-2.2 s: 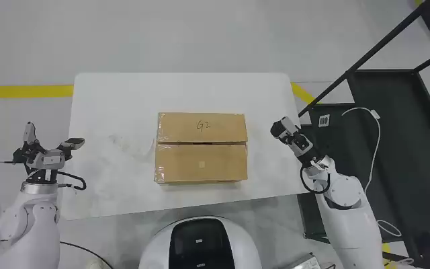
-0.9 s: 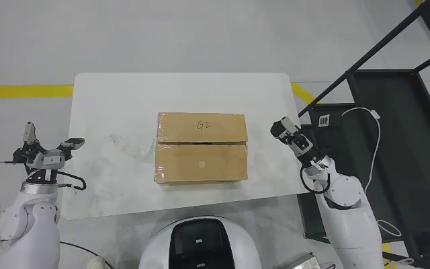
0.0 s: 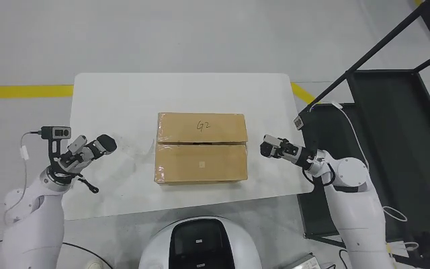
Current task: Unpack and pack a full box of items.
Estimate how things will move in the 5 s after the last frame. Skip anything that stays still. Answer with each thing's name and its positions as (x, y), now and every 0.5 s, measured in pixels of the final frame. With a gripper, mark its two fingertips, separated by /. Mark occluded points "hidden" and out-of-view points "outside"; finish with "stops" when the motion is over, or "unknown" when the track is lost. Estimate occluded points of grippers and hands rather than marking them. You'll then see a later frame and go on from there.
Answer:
cardboard box: (202, 148) (202, 148) (202, 148) (202, 148) (202, 148) (202, 148) (202, 148) (202, 148) (201, 151) (201, 163) (201, 161)
robot's left gripper: (114, 138)/(81, 139) (115, 138)/(82, 139) (118, 136)/(86, 137) (134, 123)/(117, 124) stops
robot's right gripper: (265, 137)/(260, 145) (266, 136)/(259, 145) (266, 134)/(260, 144) (261, 133)/(259, 140) (253, 143)/(249, 147) (252, 144)/(245, 149) (252, 144)/(245, 149) (249, 144)/(239, 152) (240, 181)/(232, 181) (223, 206)/(224, 202) (216, 212)/(222, 204)

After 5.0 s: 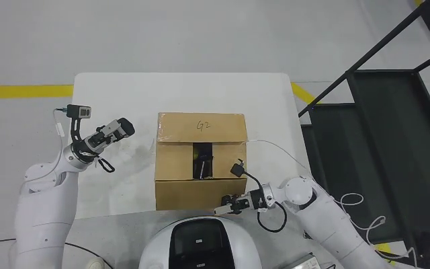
cardboard box: (201, 161) (201, 158) (202, 160) (203, 163) (203, 163) (202, 163) (202, 156) (202, 149) (202, 153) (202, 149) (202, 148)
robot's left gripper: (134, 122)/(117, 123) (134, 122)/(117, 123) (143, 133)/(126, 133) (166, 144)/(156, 150) (168, 157)/(158, 151) (172, 131)/(159, 116) (175, 93)/(160, 72) (173, 83)/(180, 65) (165, 96)/(185, 90) (149, 78)/(157, 67) (141, 105)/(129, 93)
robot's right gripper: (216, 212)/(222, 204) (217, 200)/(222, 194) (236, 191)/(229, 186) (263, 165)/(246, 166) (257, 167)/(243, 170) (256, 164)/(242, 168) (258, 163)/(244, 167) (262, 160)/(247, 165) (261, 160)/(247, 165) (249, 157)/(240, 162) (207, 146)/(217, 152)

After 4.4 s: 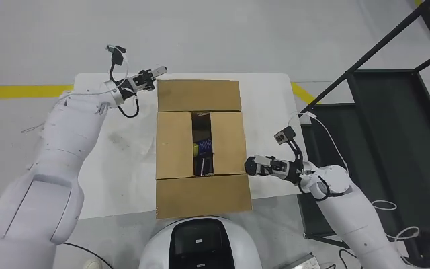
cardboard box: (202, 149) (202, 148) (202, 148) (202, 148) (202, 148) (199, 148) (194, 148) (194, 148) (197, 148) (192, 148) (192, 148)
robot's left gripper: (155, 80)/(166, 69) (145, 98)/(137, 85) (135, 116)/(117, 108) (135, 116)/(118, 108) (134, 117)/(124, 109) (118, 94)/(97, 83) (120, 100)/(97, 89) (132, 123)/(129, 112) (145, 131)/(156, 128) (135, 117)/(142, 115) (167, 111)/(171, 117)
robot's right gripper: (256, 158)/(243, 164) (213, 147)/(220, 153) (197, 145)/(210, 152) (196, 145)/(209, 152) (176, 155)/(192, 161) (148, 172)/(163, 166) (125, 176)/(145, 171) (145, 155)/(160, 151) (195, 151)/(201, 148) (197, 157)/(202, 153) (232, 165)/(226, 160)

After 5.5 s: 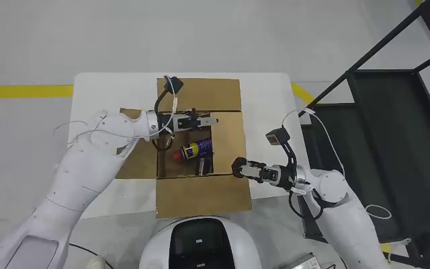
robot's left gripper: (200, 117)/(217, 121) (200, 115)/(217, 119) (213, 129)/(233, 128) (218, 122)/(235, 118) (243, 122)/(254, 116) (237, 121)/(247, 118) (206, 124)/(217, 121) (215, 126)/(233, 122) (240, 119)/(250, 109) (255, 124)/(266, 114) (207, 108)/(204, 99)
robot's right gripper: (243, 171)/(231, 165) (242, 171)/(230, 166) (239, 178)/(229, 173) (234, 183)/(224, 179) (228, 188)/(221, 182) (260, 165)/(252, 163) (263, 174)/(249, 169) (260, 181)/(245, 175) (250, 181)/(236, 177) (259, 159)/(251, 160) (268, 151)/(260, 158)

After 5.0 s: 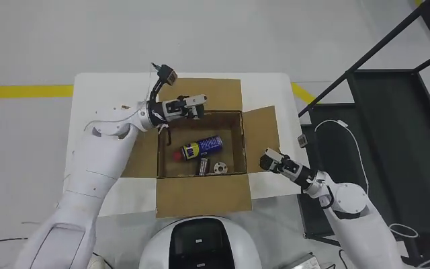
robot's left gripper: (207, 108)/(204, 99) (151, 118)/(139, 115) (138, 132)/(122, 128) (128, 132)/(107, 127) stops
robot's right gripper: (268, 151)/(260, 158) (264, 144)/(258, 155) (257, 143)/(253, 158) (238, 140)/(246, 145) (204, 159)/(226, 152) stops

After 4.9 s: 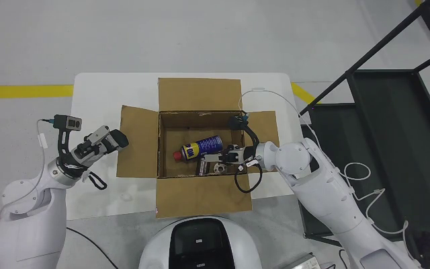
robot's right gripper: (204, 158)/(227, 152) (204, 158)/(227, 152) (208, 166)/(222, 137) (209, 174)/(218, 141) (209, 173)/(207, 135) (209, 167)/(206, 130) (203, 165)/(201, 128) (198, 163)/(196, 128) (196, 163)/(195, 128) (194, 165)/(190, 132) (198, 167)/(193, 134)

